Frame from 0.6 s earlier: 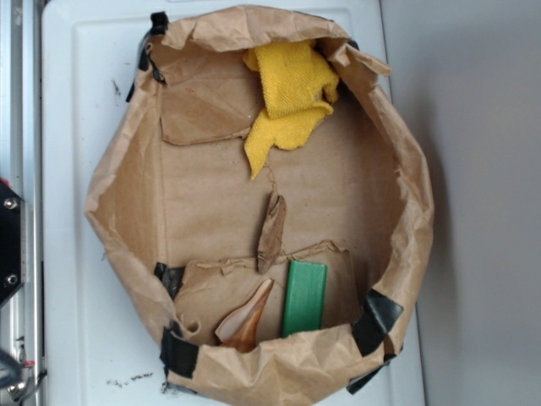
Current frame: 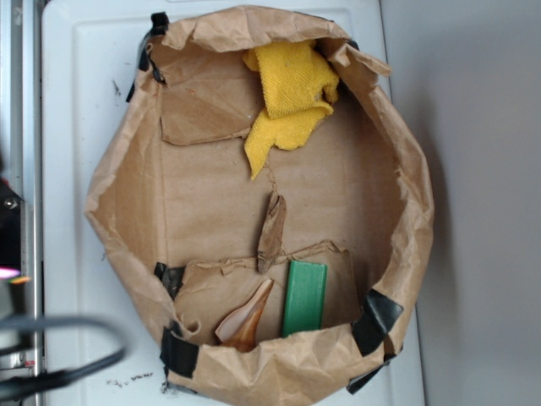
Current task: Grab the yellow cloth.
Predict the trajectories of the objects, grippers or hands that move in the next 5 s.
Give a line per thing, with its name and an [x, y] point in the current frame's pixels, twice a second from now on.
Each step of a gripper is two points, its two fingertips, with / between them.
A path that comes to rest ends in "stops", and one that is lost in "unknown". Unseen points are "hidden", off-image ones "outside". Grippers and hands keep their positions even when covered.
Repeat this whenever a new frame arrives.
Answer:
yellow cloth: [290, 96] [290, 96] [290, 96] [290, 96] [290, 96] [290, 96] [290, 96] [291, 98] [292, 103] [290, 101] [287, 128]
robot gripper: outside outside [325, 211]/[296, 97] [320, 211]/[293, 98] [311, 210]/[289, 100] [320, 179]/[288, 77] [328, 143]/[289, 56] [319, 126]/[292, 70] [303, 113]/[296, 94] [298, 109]/[292, 93] [286, 135]/[280, 118]

